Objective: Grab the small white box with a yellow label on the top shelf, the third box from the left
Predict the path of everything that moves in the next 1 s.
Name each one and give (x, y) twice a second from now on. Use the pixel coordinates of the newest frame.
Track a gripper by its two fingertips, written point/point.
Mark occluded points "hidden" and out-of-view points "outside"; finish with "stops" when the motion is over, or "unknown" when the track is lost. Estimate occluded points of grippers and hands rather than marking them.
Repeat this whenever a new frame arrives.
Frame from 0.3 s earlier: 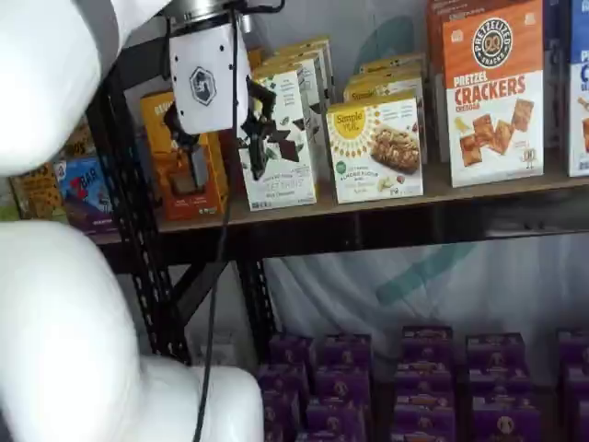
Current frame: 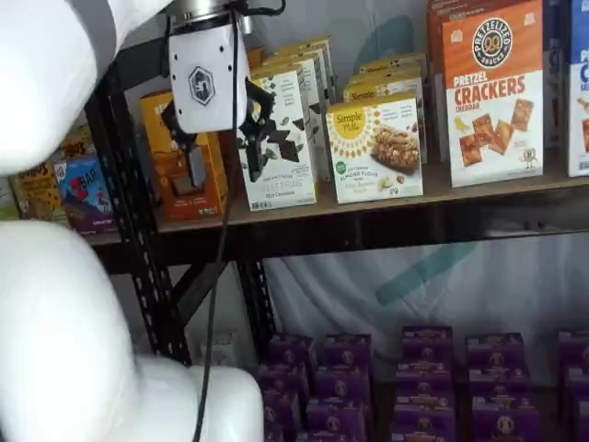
gripper: (201, 180)/(254, 178) (217, 179)/(269, 171) (259, 159)/(310, 147)

